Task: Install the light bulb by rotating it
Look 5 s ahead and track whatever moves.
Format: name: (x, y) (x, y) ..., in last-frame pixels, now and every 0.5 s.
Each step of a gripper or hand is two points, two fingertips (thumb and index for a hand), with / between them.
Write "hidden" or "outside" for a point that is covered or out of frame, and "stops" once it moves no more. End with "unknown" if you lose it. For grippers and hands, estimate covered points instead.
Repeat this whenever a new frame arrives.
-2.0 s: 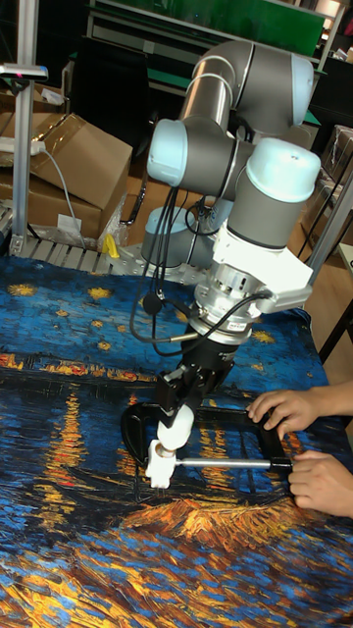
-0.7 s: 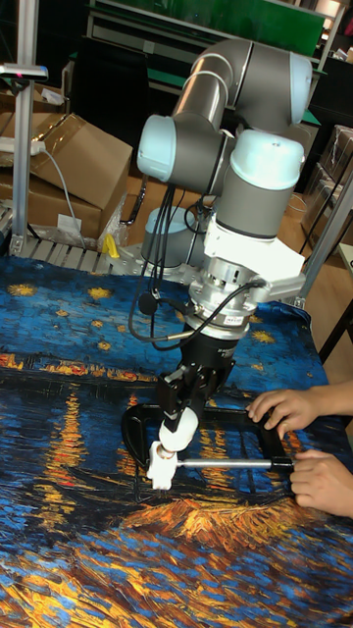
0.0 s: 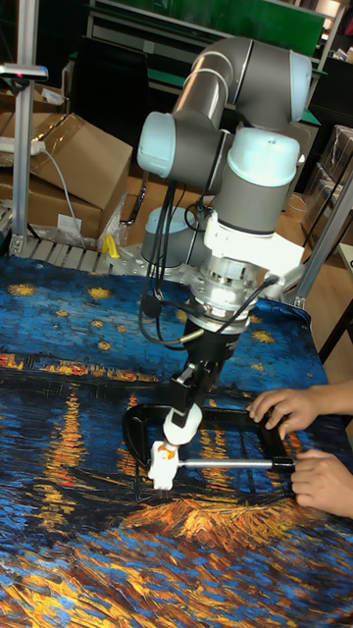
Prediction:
black two-finger gripper: (178, 425)/(188, 411) (179, 423)/(187, 409) (180, 425)/(187, 410) (180, 427)/(186, 411) (179, 427)/(184, 411) (178, 427)/(182, 412) stops

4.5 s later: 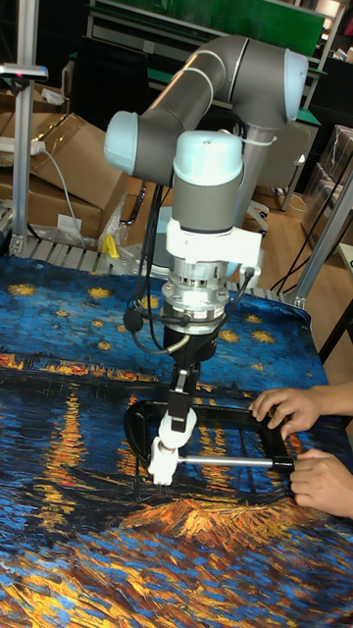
black two-finger gripper: (178, 430)/(181, 414) (178, 429)/(180, 413) (179, 429)/(179, 413) (175, 428)/(177, 412) (173, 429)/(175, 413) (175, 430)/(177, 414) (177, 430)/(178, 414) (175, 430)/(179, 415) (172, 430)/(180, 415) (170, 431)/(181, 416) (168, 432)/(184, 417)

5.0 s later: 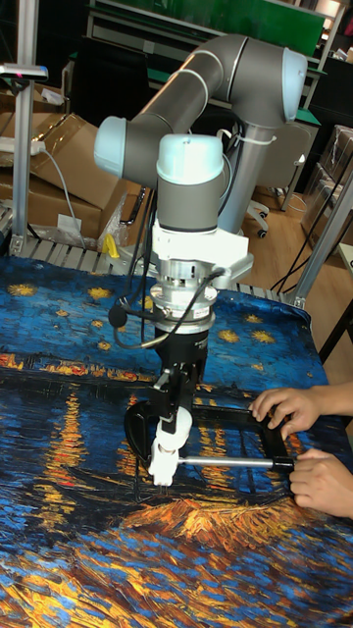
white light bulb: (173, 430) (173, 431) (173, 432) (172, 433) (170, 432) (168, 428) (166, 422) (164, 413) (161, 402) (157, 391) (154, 384)
white bulb socket: (164, 462) (164, 462) (164, 462) (164, 462) (164, 462) (164, 462) (163, 457) (161, 446) (159, 435) (156, 425) (153, 418)
black C-clamp: (215, 437) (215, 437) (215, 437) (215, 437) (215, 437) (215, 437) (215, 434) (213, 425) (211, 417) (207, 409) (204, 403)
black two-finger gripper: (168, 432)/(184, 417) (164, 432)/(186, 420) (160, 433)/(188, 422) (158, 432)/(189, 424) (156, 431)/(189, 423) (148, 425)/(189, 415) (146, 422)/(186, 408) (154, 421)/(180, 401) (159, 419)/(176, 394) (160, 415)/(172, 386) (162, 409)/(170, 379)
hand on the left: (283, 439)/(269, 428) (283, 439)/(269, 428) (283, 439)/(269, 428) (283, 439)/(269, 428) (283, 439)/(269, 428) (283, 439)/(269, 428) (282, 437)/(269, 425) (281, 430)/(268, 419) (277, 423)/(266, 411) (273, 416)/(263, 404) (270, 410)/(261, 399)
hand on the right: (297, 457)/(294, 467) (297, 457)/(294, 467) (297, 457)/(294, 467) (297, 457)/(294, 467) (297, 457)/(294, 467) (297, 457)/(294, 467) (296, 454)/(293, 464) (293, 448)/(290, 457) (290, 440)/(285, 449) (286, 431)/(280, 439) (282, 425)/(276, 433)

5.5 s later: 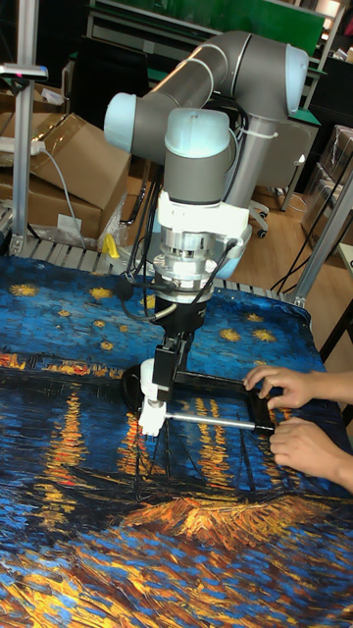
white light bulb: (154, 381) (154, 381) (154, 381) (155, 382) (158, 384) (161, 386) (162, 386) (162, 386) (163, 386) (162, 384) (162, 382)
black two-finger gripper: (163, 400)/(170, 372) (167, 403)/(174, 374) (170, 406)/(178, 376) (174, 408)/(181, 378) (179, 409)/(183, 379) (181, 409)/(184, 379) (175, 398)/(178, 373) (168, 388)/(172, 367) (163, 380)/(168, 363) (162, 377)/(167, 362) (162, 375)/(167, 362)
hand on the left: (269, 408)/(260, 397) (270, 408)/(260, 397) (271, 407)/(259, 397) (253, 405)/(238, 395) (208, 401)/(186, 389) (179, 399)/(151, 386) (215, 400)/(189, 388) (251, 401)/(228, 390) (280, 402)/(258, 392) (274, 403)/(253, 391) (270, 403)/(249, 389)

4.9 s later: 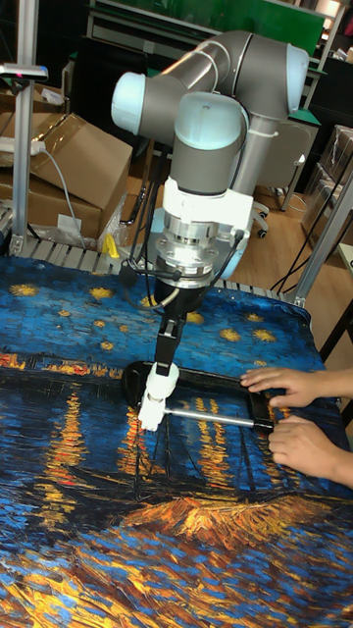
black two-finger gripper: (162, 375)/(167, 362) (160, 376)/(167, 363) (158, 377)/(167, 364) (157, 378)/(167, 365) (156, 379)/(167, 365) (156, 380)/(168, 367) (156, 381)/(169, 368) (156, 382)/(171, 369) (156, 382)/(172, 369) (154, 381)/(174, 370) (151, 380)/(176, 370)

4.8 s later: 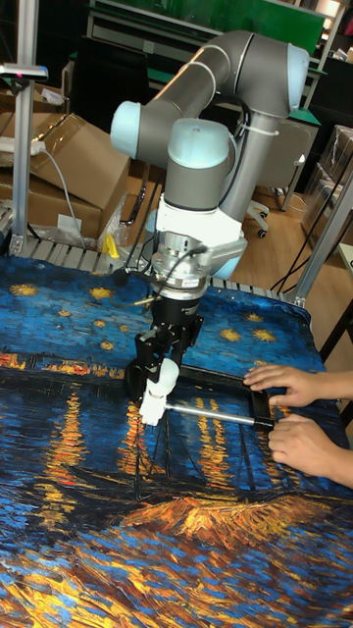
black two-finger gripper: (152, 381)/(175, 370) (150, 379)/(176, 370) (148, 377)/(177, 369) (146, 375)/(177, 368) (138, 372)/(174, 362) (140, 372)/(172, 359) (149, 376)/(171, 358) (156, 379)/(170, 358) (157, 380)/(167, 362) (159, 380)/(166, 364) (162, 380)/(167, 365)

